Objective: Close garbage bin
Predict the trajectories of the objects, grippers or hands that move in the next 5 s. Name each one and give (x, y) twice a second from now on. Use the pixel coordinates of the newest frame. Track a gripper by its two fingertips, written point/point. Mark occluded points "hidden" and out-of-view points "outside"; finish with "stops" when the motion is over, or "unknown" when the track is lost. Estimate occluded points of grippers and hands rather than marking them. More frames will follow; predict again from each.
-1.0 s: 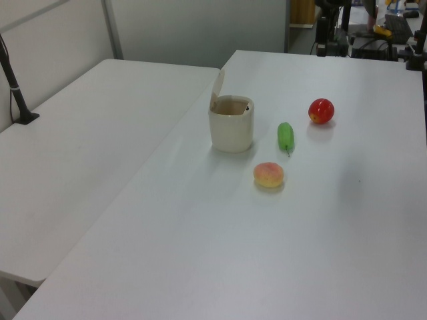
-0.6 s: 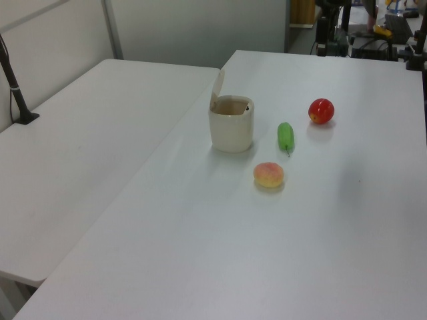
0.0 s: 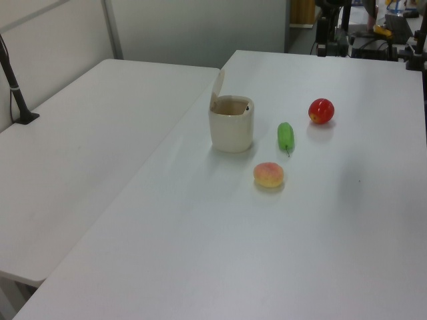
white garbage bin lid: (218, 89) (218, 89) (218, 89) (218, 89) (218, 89) (218, 89) (218, 89) (219, 90) (223, 94) (229, 102) (230, 104)
gripper: (329, 42)/(321, 56) (327, 49)/(323, 57) (325, 55)/(325, 55) (295, 53)/(295, 53) (251, 51)/(251, 51) (223, 48)/(223, 49) (217, 60)/(217, 60) (216, 65)/(216, 66) (228, 81)/(228, 81) (244, 96)/(244, 96) (246, 103)/(246, 103)

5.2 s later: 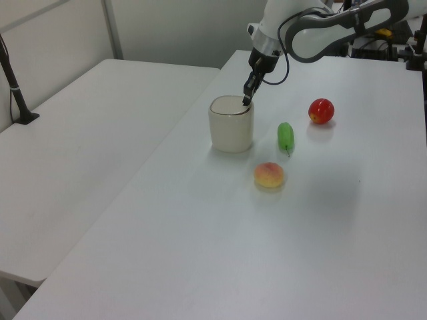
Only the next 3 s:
gripper: (246, 103)/(246, 103) (242, 99)/(242, 99) (240, 104)/(240, 104) (241, 107)/(241, 107) (241, 106)/(241, 106) (249, 87)/(249, 87) (299, 70)/(299, 70)

